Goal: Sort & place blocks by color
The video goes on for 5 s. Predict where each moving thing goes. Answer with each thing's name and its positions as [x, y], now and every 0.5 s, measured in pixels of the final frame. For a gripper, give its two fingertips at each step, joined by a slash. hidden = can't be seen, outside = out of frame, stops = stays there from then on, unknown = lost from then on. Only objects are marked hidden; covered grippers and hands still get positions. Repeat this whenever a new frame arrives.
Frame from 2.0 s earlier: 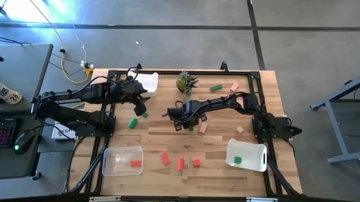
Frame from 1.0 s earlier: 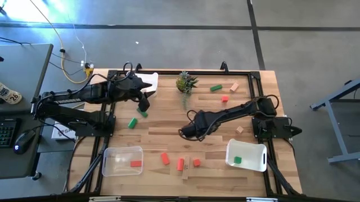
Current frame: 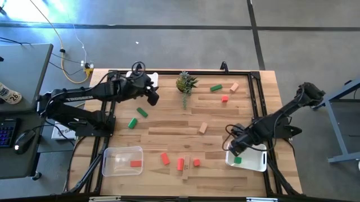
robot's left gripper: [154, 83]/[158, 87] [152, 93]/[156, 96] [147, 98]/[151, 101] [145, 96]/[148, 101] [146, 100]/[149, 105] stops
robot's right gripper: [239, 147]/[240, 145] [243, 154]/[245, 152] [241, 157]/[245, 152] [229, 146]/[233, 141] [214, 128]/[219, 124] [206, 112]/[209, 107] [205, 111]/[204, 103] [203, 120]/[199, 114] [204, 127]/[199, 122] [206, 128]/[202, 124] [205, 129]/[203, 127]

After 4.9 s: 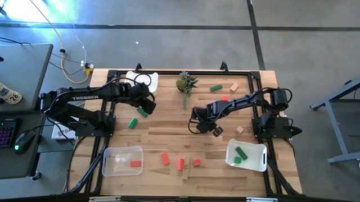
plain wooden block: hidden hidden hidden hidden [167, 99] [165, 97] [163, 94] [161, 92] hidden hidden hidden
robot's left gripper: [145, 102]/[150, 104] [149, 107]/[153, 110] [160, 105]/[164, 107] [164, 100]/[167, 102] [165, 97]/[169, 99] [167, 95]/[169, 97] [167, 95]/[168, 96] [154, 88]/[155, 88] [141, 76]/[142, 77] [141, 83]/[143, 84] [141, 83]/[143, 85]
robot's right gripper: [206, 129]/[203, 126] [194, 123]/[193, 120] [179, 109]/[179, 106] [175, 103]/[175, 100] [170, 101]/[170, 98] [171, 99]/[171, 95] [171, 99]/[171, 94] [171, 98]/[174, 89] [171, 97]/[175, 89] [174, 95]/[179, 88] [187, 90]/[193, 84]

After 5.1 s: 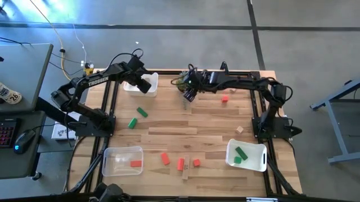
long green block: hidden [216, 88] hidden hidden hidden hidden [220, 98] [218, 107] [223, 124] hidden hidden
small red cube: [225, 99] [225, 99] [225, 99] [225, 99] [225, 99] [225, 99] [224, 102] [223, 107] stops
robot's left gripper: [140, 82]/[144, 85] [142, 84]/[147, 86] [145, 80]/[150, 82] [147, 75]/[151, 77] [146, 75]/[151, 77] [146, 75]/[151, 77] [147, 75]/[151, 78] [148, 76]/[152, 79] [155, 84]/[158, 88] [166, 93]/[168, 98] [170, 104]/[172, 108]
robot's right gripper: [189, 89]/[194, 83] [202, 87]/[205, 80] [213, 89]/[211, 82] [214, 92]/[212, 85] [214, 93]/[213, 86] [215, 94]/[215, 91] [216, 99]/[217, 98] [213, 107]/[214, 105] [216, 123]/[218, 121] [227, 141]/[229, 139] [235, 147]/[237, 145]

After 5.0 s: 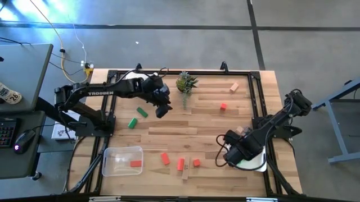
long red block: [165, 159] [165, 159] [165, 159] [165, 159] [165, 159] [165, 159] hidden [167, 160] [168, 160] hidden [134, 139]
robot's left gripper: [170, 104]/[172, 108] [174, 116]/[174, 121] [172, 129]/[171, 136] [168, 141]/[164, 147] [168, 149]/[163, 154] [168, 155]/[163, 159] [169, 155]/[164, 159] [170, 156]/[165, 161] [169, 159]/[167, 160] [165, 145]/[164, 146] [139, 136]/[139, 137]
robot's right gripper: [235, 147]/[237, 145] [239, 154]/[241, 152] [242, 155]/[245, 153] [241, 156]/[246, 152] [238, 153]/[243, 150] [237, 154]/[242, 150] [235, 155]/[241, 151] [235, 155]/[240, 152] [234, 154]/[239, 151] [231, 152]/[237, 149] [229, 148]/[235, 146]

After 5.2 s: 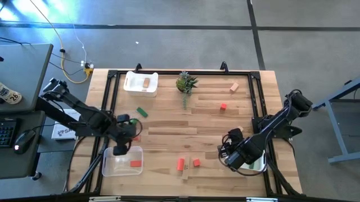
long red block: [134, 139] [127, 147] [121, 155] [124, 159] stops
robot's left gripper: [131, 139]/[131, 140] [122, 149]/[122, 150] [121, 153]/[121, 155] [121, 152]/[121, 157] [128, 145]/[129, 149] [140, 121]/[143, 124] [145, 94]/[148, 98] [140, 77]/[143, 81] [137, 73]/[140, 77] stops
robot's right gripper: [227, 146]/[233, 144] [219, 136]/[225, 134] [222, 115]/[228, 112] [231, 102]/[236, 98] [235, 83]/[241, 81] [232, 78]/[238, 79] [233, 78]/[238, 80] [231, 83]/[236, 85] [231, 86]/[236, 89] [230, 87]/[235, 89] [232, 89]/[235, 90]

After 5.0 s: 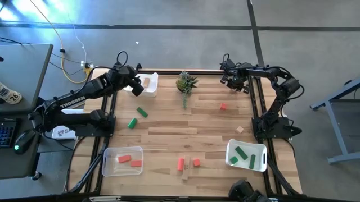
plain wooden block: [233, 88] [222, 88] [205, 84] hidden hidden hidden hidden hidden hidden hidden hidden
robot's left gripper: [136, 72]/[139, 76] [140, 77]/[143, 80] [144, 83]/[147, 84] [145, 85]/[149, 85] [150, 92]/[153, 92] [159, 101]/[162, 102] [166, 108]/[168, 109] [169, 109]/[171, 111] [171, 107]/[173, 108] [172, 106]/[172, 106] [166, 98]/[167, 98]
robot's right gripper: [232, 89]/[235, 90] [221, 91]/[224, 92] [209, 85]/[212, 84] [194, 80]/[196, 77] [185, 89]/[186, 85] [179, 107]/[179, 103] [176, 111]/[176, 107] [174, 109]/[174, 106] [174, 109]/[174, 105] [174, 108]/[174, 105] [175, 105]/[176, 96]

